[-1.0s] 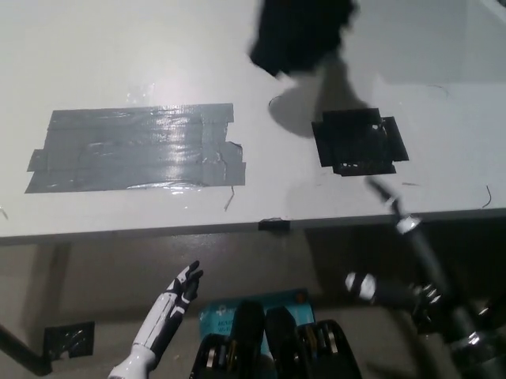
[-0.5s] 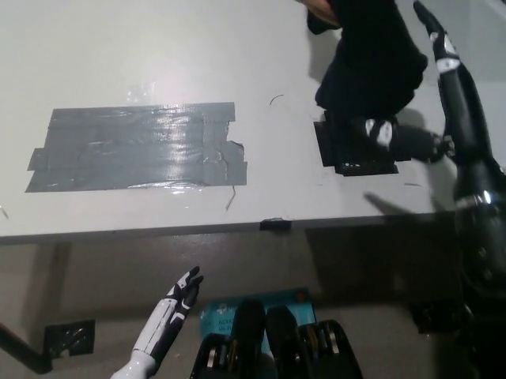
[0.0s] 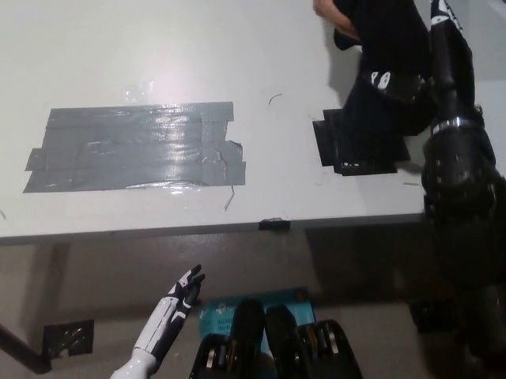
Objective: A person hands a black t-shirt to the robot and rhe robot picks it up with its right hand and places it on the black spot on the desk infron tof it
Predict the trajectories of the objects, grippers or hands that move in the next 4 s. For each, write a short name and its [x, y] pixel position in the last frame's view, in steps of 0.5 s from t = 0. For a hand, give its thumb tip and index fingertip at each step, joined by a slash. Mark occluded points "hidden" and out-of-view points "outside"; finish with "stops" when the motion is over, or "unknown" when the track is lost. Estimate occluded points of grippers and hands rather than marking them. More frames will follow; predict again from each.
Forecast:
black t-shirt: [389, 67] [429, 43] [422, 57] [380, 102] [354, 131] [342, 144] [334, 149] stops
left robot hand: [198, 282]/[199, 265] [198, 276]/[201, 259] [200, 278]/[203, 256] [202, 277]/[205, 254] [204, 276]/[205, 252] [204, 276]/[206, 253] [203, 279]/[204, 258] stops
right robot hand: [360, 76]/[431, 0] [402, 44]/[451, 0] [398, 54]/[451, 0] [371, 112]/[406, 35] [355, 158]/[369, 83] [349, 181]/[347, 120] [328, 197]/[325, 118] [330, 179]/[322, 70] [364, 186]/[368, 37]
human hand: [359, 39]/[365, 29] [392, 21]/[398, 16] [379, 33]/[372, 34] outside outside outside outside outside outside

